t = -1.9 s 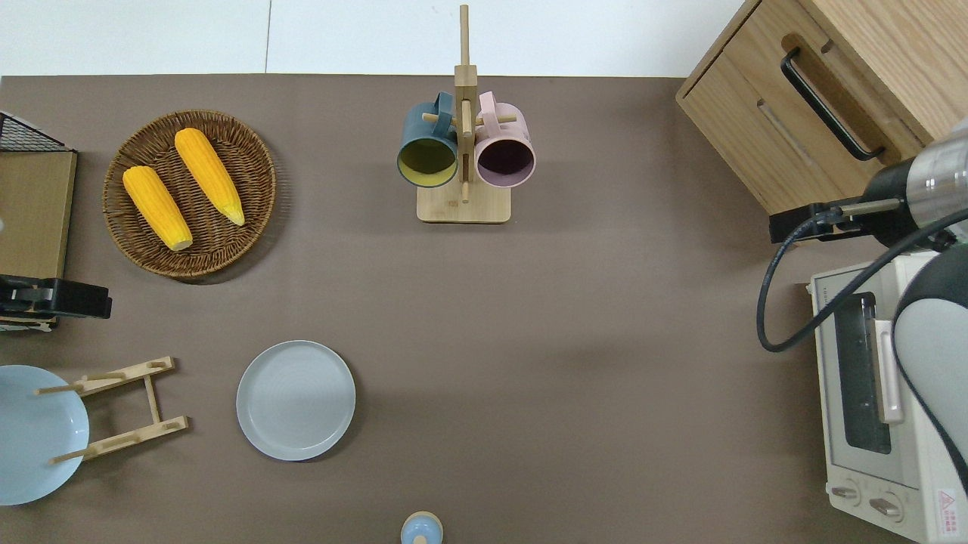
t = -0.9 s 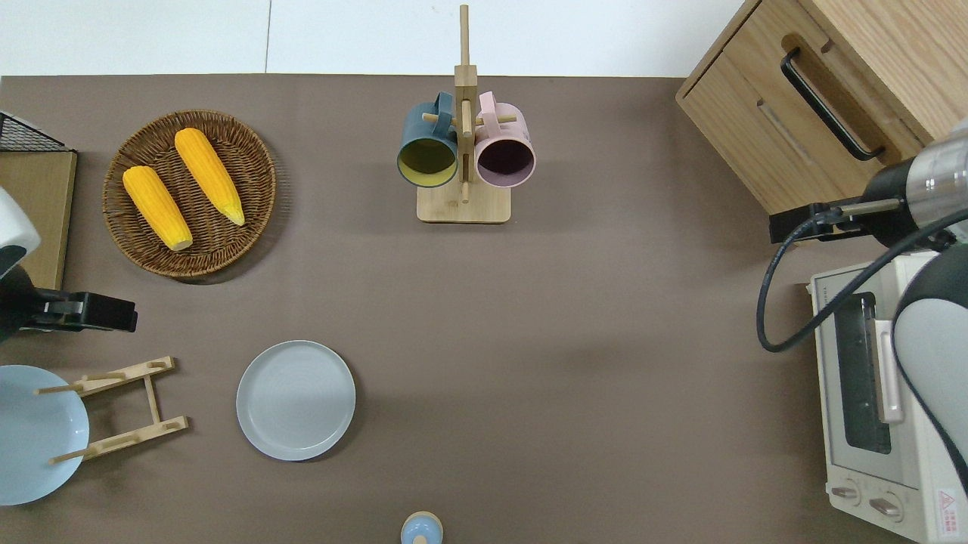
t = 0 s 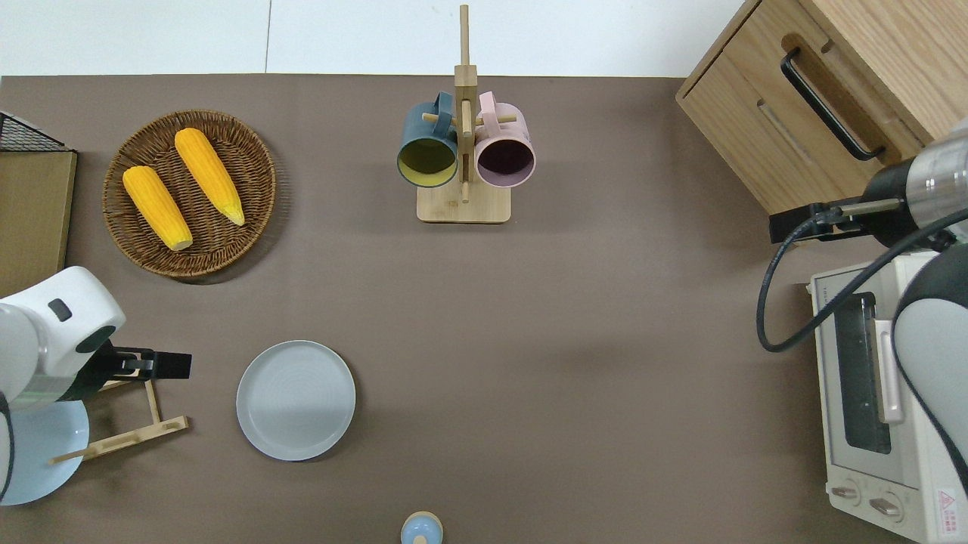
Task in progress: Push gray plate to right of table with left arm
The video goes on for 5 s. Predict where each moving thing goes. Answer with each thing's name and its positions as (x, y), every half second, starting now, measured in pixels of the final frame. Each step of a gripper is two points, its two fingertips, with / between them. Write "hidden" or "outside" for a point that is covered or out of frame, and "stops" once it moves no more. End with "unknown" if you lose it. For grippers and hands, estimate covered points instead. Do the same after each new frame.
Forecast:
gray plate: (296, 400) (296, 400) (296, 400) (296, 400) (296, 400) (296, 400) (296, 396) (296, 393) (349, 387) (406, 381) (463, 375)
robot's left gripper: (184, 372)/(113, 370) (212, 382)/(147, 381) (232, 393)/(172, 392) (254, 395)/(197, 393) (263, 397)/(209, 395) (265, 397)/(214, 395) (247, 394)/(241, 394) (244, 393)/(244, 393) (284, 390)/(283, 390) (346, 393)/(345, 393) (407, 389)/(406, 389)

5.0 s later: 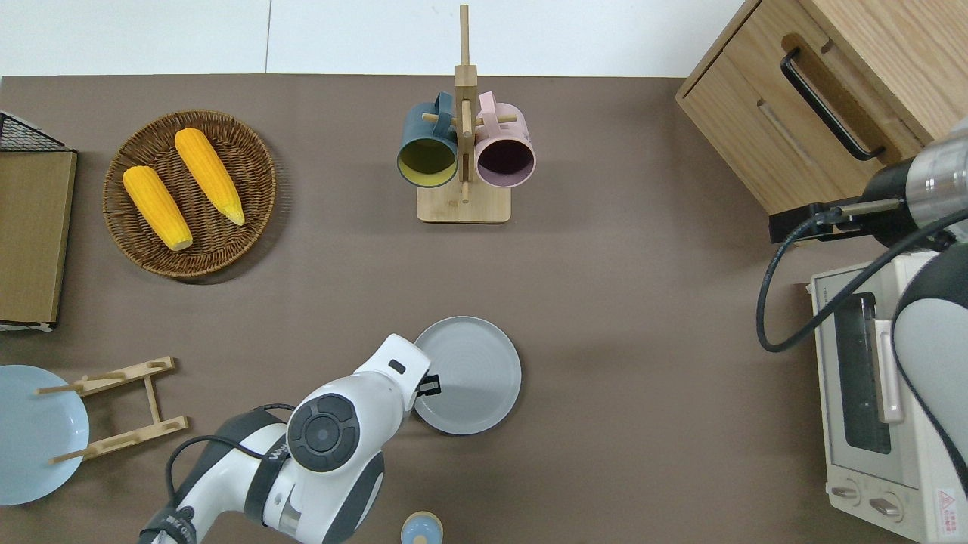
gray plate: (463, 375) (511, 373) (560, 372) (605, 370) (610, 369) stops
robot's left gripper: (407, 389)/(406, 389) (471, 392)/(471, 392) (524, 395)/(524, 395) (554, 391)/(554, 391) (564, 389)/(562, 389) (583, 383)/(544, 396) (584, 379)/(533, 395) (553, 370)/(499, 382) (480, 368)/(420, 376) (413, 365)/(348, 370) (338, 362)/(269, 362)

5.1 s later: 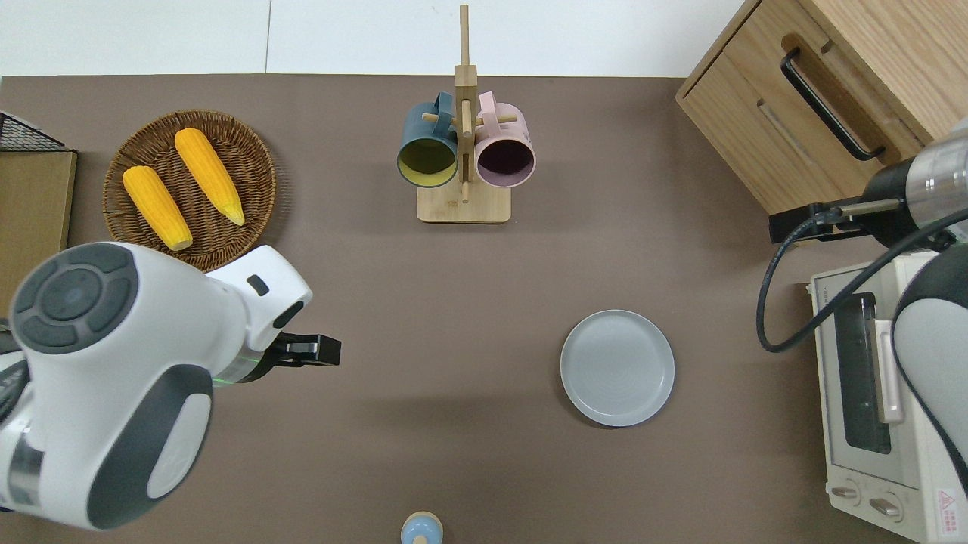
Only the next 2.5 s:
robot's left gripper: (326, 362)/(256, 362) (241, 358)/(167, 353) (194, 355)/(120, 348) (162, 356)/(85, 349) (141, 348)/(61, 343) (148, 342)/(66, 334)

